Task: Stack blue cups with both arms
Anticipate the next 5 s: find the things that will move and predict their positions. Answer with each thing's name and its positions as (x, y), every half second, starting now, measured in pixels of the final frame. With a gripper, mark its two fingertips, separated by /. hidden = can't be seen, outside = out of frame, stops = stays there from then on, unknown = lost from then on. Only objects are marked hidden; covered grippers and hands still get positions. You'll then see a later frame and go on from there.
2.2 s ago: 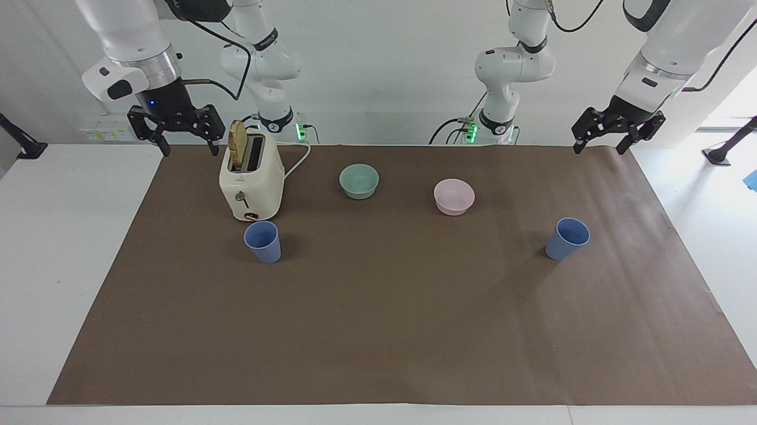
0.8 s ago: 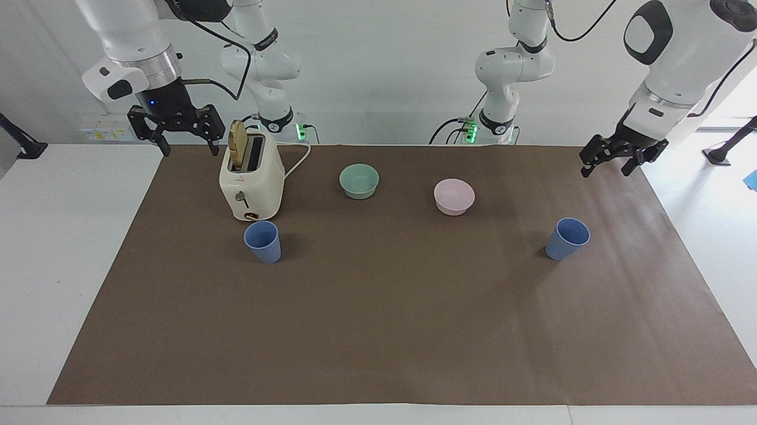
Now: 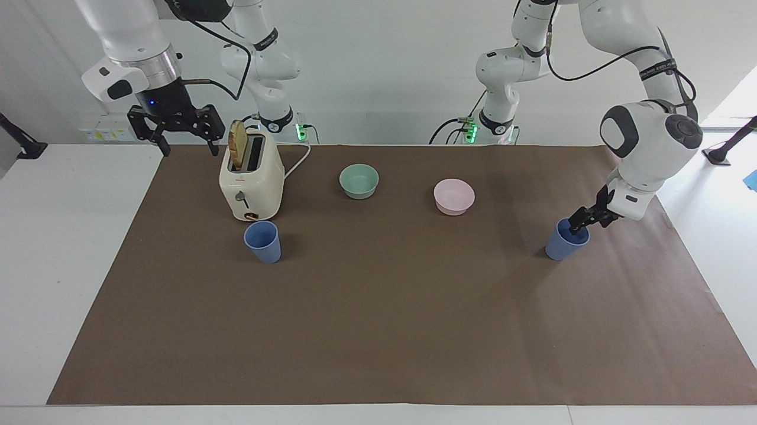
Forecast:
blue plastic cup: (567, 238) (567, 239) (572, 241) (564, 239) (473, 240) (419, 245) (405, 250) (398, 253) stops
robot's left gripper: (575, 233)/(604, 225) (574, 240)/(595, 234) (588, 237)/(590, 237) (581, 235)/(583, 234) (485, 229)/(487, 229) (428, 243)/(430, 243) (415, 250)/(416, 250) (410, 251)/(413, 251) (407, 255)/(435, 250) (451, 250)/(484, 243) (523, 232)/(560, 228)
robot's right gripper: (169, 153)/(214, 153) (169, 153)/(214, 153) (169, 153)/(214, 153) (169, 153)/(214, 153) (169, 153)/(214, 153) (169, 153)/(214, 153) (169, 153)/(214, 153) (169, 153)/(214, 153) (170, 154)/(214, 153) (183, 166)/(226, 165) (205, 212)/(243, 211)

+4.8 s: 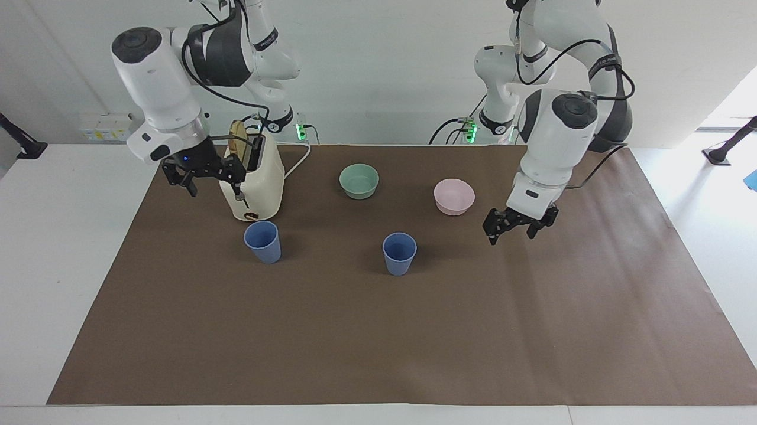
blue plastic cup: (263, 241) (263, 241) (263, 241) (263, 241) (263, 241) (288, 239) (336, 233) (389, 224) (403, 226) (401, 229) (398, 231)
robot's left gripper: (494, 243)/(529, 237) (553, 213)/(591, 213) (570, 176)/(611, 177) (583, 146)/(626, 147) (579, 135)/(622, 137) stops
robot's right gripper: (196, 193)/(236, 192) (214, 228)/(250, 227) (222, 231)/(257, 229) (230, 239)/(264, 236) (243, 242)/(256, 241) (272, 238)/(273, 238) (324, 227)/(325, 228) (375, 220)/(376, 220) (389, 222)/(390, 222) (386, 226)/(388, 226) (383, 227)/(384, 227)

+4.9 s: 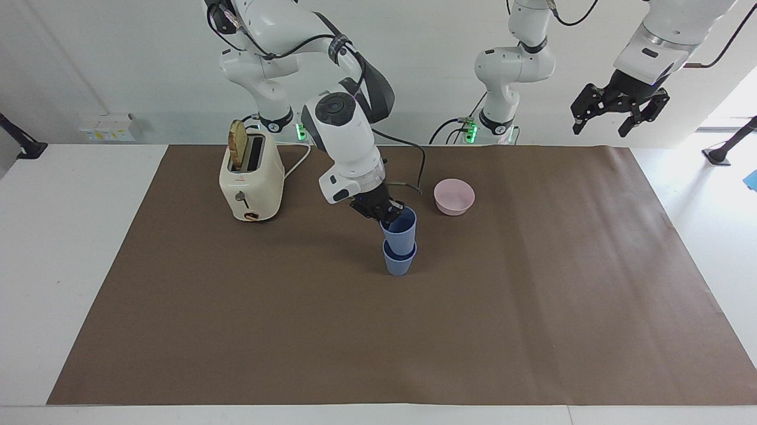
blue plastic cup: (399, 230) (396, 231) (394, 237) (398, 246) stops
robot's right gripper: (384, 227)/(386, 227) (381, 228)/(383, 228) (378, 235)/(379, 235) (371, 236)/(385, 238) (362, 232)/(393, 238) (337, 224)/(371, 231) (277, 193)/(315, 198) (249, 173)/(290, 175) (201, 162)/(246, 162) (193, 161)/(236, 163) (190, 159)/(233, 161)

